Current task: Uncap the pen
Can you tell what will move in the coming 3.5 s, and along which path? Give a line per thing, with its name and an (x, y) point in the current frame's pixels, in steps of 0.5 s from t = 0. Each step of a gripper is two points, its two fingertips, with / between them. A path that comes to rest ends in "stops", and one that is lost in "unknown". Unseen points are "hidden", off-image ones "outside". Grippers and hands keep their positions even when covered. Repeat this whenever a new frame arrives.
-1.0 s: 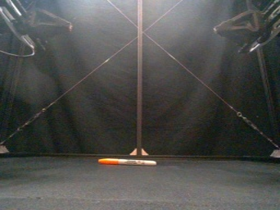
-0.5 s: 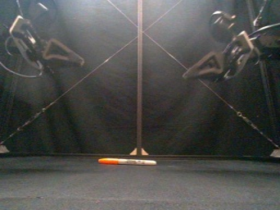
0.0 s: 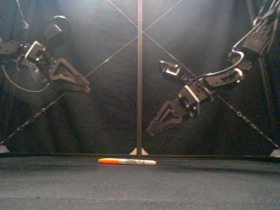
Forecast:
marker pen with orange cap: (127, 162) (128, 162) (130, 156) (129, 131) (129, 125) stops
robot's left gripper: (81, 87)/(77, 79) (81, 87)/(77, 78) (82, 95)/(79, 87) (96, 108)/(92, 102) (102, 122)/(99, 119) (102, 116)/(99, 112) (101, 116)/(97, 112) (102, 121)/(98, 118)
robot's right gripper: (150, 119)/(151, 123) (141, 147)/(144, 148) (146, 136)/(146, 137) (148, 110)/(148, 112) (148, 110)/(148, 112) (150, 112)/(150, 114) (150, 112)/(149, 113) (149, 110)/(148, 112)

